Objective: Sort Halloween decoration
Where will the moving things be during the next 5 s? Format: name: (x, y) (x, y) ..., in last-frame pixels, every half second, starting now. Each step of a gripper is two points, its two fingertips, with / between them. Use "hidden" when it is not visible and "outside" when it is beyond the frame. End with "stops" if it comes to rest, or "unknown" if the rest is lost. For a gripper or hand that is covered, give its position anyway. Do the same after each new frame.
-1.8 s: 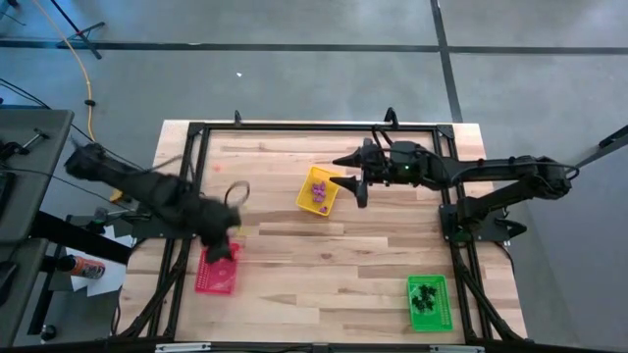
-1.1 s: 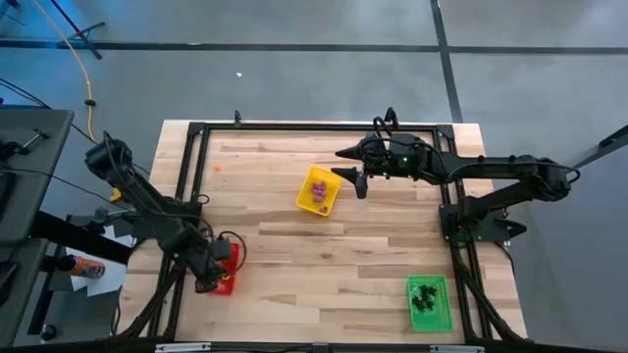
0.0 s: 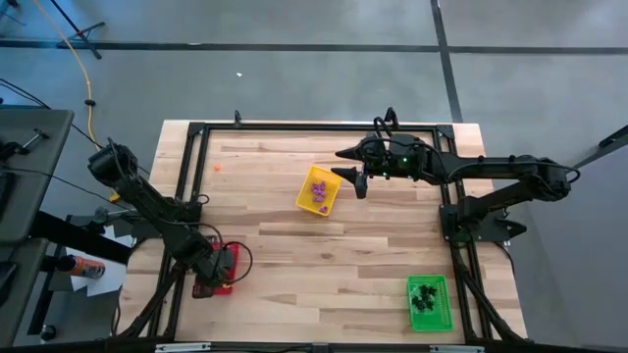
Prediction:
robot's left gripper: (211, 271)/(211, 279) (232, 249)/(231, 261) (282, 179)/(284, 192) (301, 157)/(302, 169) (301, 161)/(302, 173) (301, 160)/(302, 173) (301, 160)/(302, 172) (301, 159)/(302, 172) (301, 158)/(302, 170) (300, 153)/(302, 164) (299, 150)/(302, 162)
robot's right gripper: (332, 169)/(336, 155) (332, 169)/(336, 155) (332, 171)/(336, 157) (330, 173)/(331, 159) (330, 175)/(331, 160) (360, 158)/(371, 149) (411, 182)/(426, 179) (414, 171)/(428, 173) (410, 175)/(421, 176) (416, 175)/(416, 175) (407, 160)/(407, 160)

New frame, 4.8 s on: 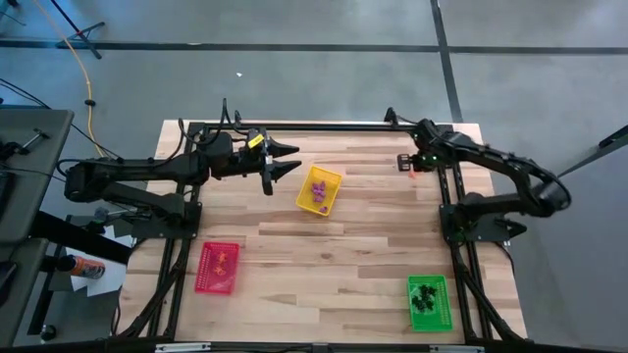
small orange decoration: (410, 168) (392, 163) (374, 159) (355, 155) (344, 161) (323, 171) (318, 171) (319, 170) (298, 178) hidden hidden
robot's left gripper: (299, 150)/(302, 162) (299, 150)/(301, 162) (301, 155)/(301, 166) (301, 154)/(301, 166) (307, 159)/(305, 171) (323, 162)/(322, 174) (323, 167)/(320, 179) (322, 170)/(321, 172) (300, 167)/(300, 167) (242, 227)/(242, 227) (215, 270)/(215, 270)
robot's right gripper: (415, 169)/(415, 169) (381, 145)/(381, 145) (357, 154)/(357, 154) (357, 154)/(357, 154) (351, 159)/(351, 159) (321, 172)/(321, 172) (320, 170)/(320, 170) (320, 169)/(320, 169) (332, 157)/(332, 152) (344, 170)/(347, 158) (344, 170)/(348, 158)

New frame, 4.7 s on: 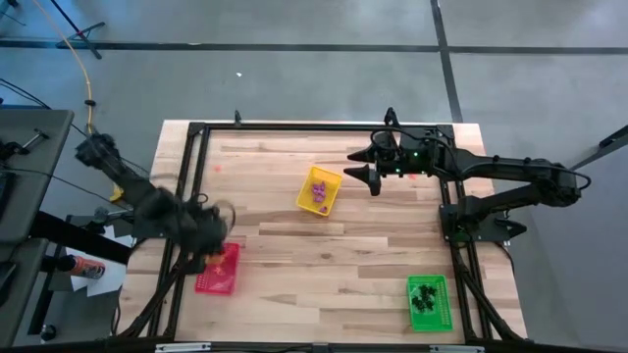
robot's left gripper: (224, 251)/(224, 251) (216, 275)/(216, 275) (218, 271)/(218, 272) (218, 272)/(215, 280) (249, 224)/(247, 239) (292, 148)/(295, 162) (296, 150)/(299, 164) (255, 118)/(266, 127) (212, 155)/(221, 164) (212, 164)/(220, 173) (218, 171)/(219, 174)
robot's right gripper: (344, 171)/(348, 158) (344, 168)/(349, 156) (344, 168)/(349, 156) (344, 168)/(349, 156) (344, 172)/(348, 160) (342, 158)/(344, 142) (342, 158)/(344, 142) (342, 156)/(345, 140) (342, 159)/(344, 144) stops

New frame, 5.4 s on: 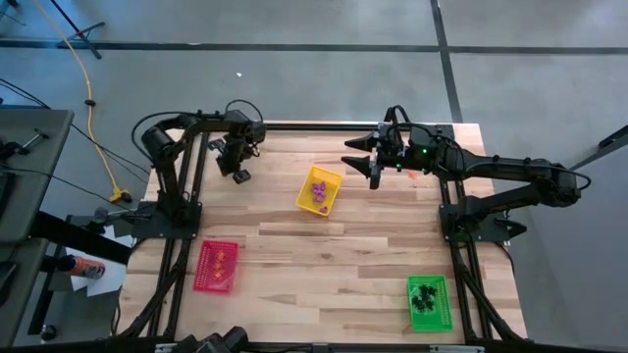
small orange decoration: hidden hidden (225, 176) (225, 176) (226, 176) (226, 176) (226, 178) (226, 179) hidden hidden (264, 151)
robot's left gripper: (222, 176)/(222, 176) (227, 162)/(227, 162) (222, 171)/(227, 176) (224, 169)/(230, 175) (224, 174)/(226, 176) (231, 170)/(231, 170) (228, 150)/(228, 151) (219, 173)/(227, 178) (222, 176)/(229, 181) (234, 174)/(234, 174) (269, 151)/(269, 151)

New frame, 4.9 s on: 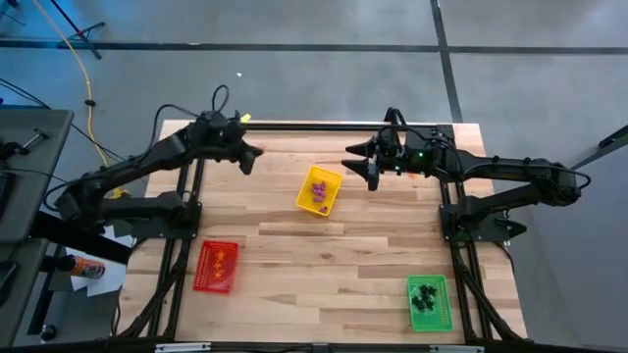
small orange decoration: (262, 149) (274, 158) (287, 167) (296, 174) hidden hidden hidden hidden (229, 266) stops
robot's left gripper: (262, 153)/(262, 153) (291, 163)/(291, 163) (299, 172)/(299, 172) (294, 190)/(294, 190) (221, 265)/(221, 265) (219, 260)/(219, 260) (221, 259)/(221, 259) (224, 263)/(224, 265) (231, 253)/(229, 266) (285, 168)/(289, 182) (306, 161)/(308, 176)
robot's right gripper: (342, 162)/(346, 150) (342, 164)/(342, 147) (342, 170)/(341, 152) (341, 170)/(341, 152) (340, 178)/(341, 161) (330, 184)/(332, 169) (330, 183)/(332, 168) (330, 183)/(332, 168) (330, 182)/(332, 167) (327, 178)/(329, 162) (329, 175)/(330, 159)

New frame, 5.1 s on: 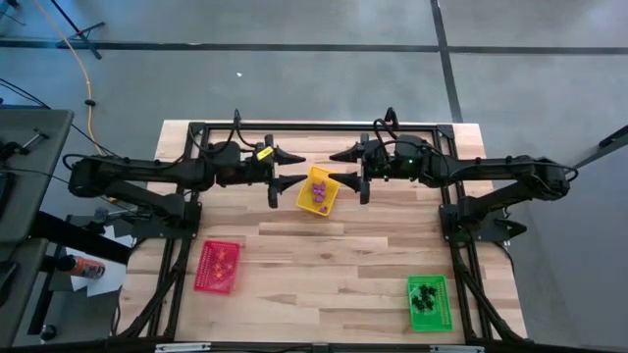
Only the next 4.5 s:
small orange decoration: hidden hidden hidden (412, 175) hidden hidden (369, 154) (344, 170) (332, 175) (330, 177)
robot's left gripper: (306, 161)/(308, 176) (306, 160)/(308, 175) (305, 162)/(307, 176) (305, 162)/(308, 175) (305, 162)/(308, 176) (305, 162)/(307, 176) (305, 162)/(308, 175) (307, 165)/(307, 180) (308, 166)/(308, 180) (328, 174)/(326, 187)
robot's right gripper: (329, 175)/(330, 159) (354, 151)/(364, 140) (410, 172)/(424, 171) (408, 170)/(422, 172) (412, 174)/(416, 175) (410, 169)/(410, 169) (366, 146)/(366, 146) (337, 170)/(337, 170) (332, 169)/(332, 169) (329, 171)/(329, 171)

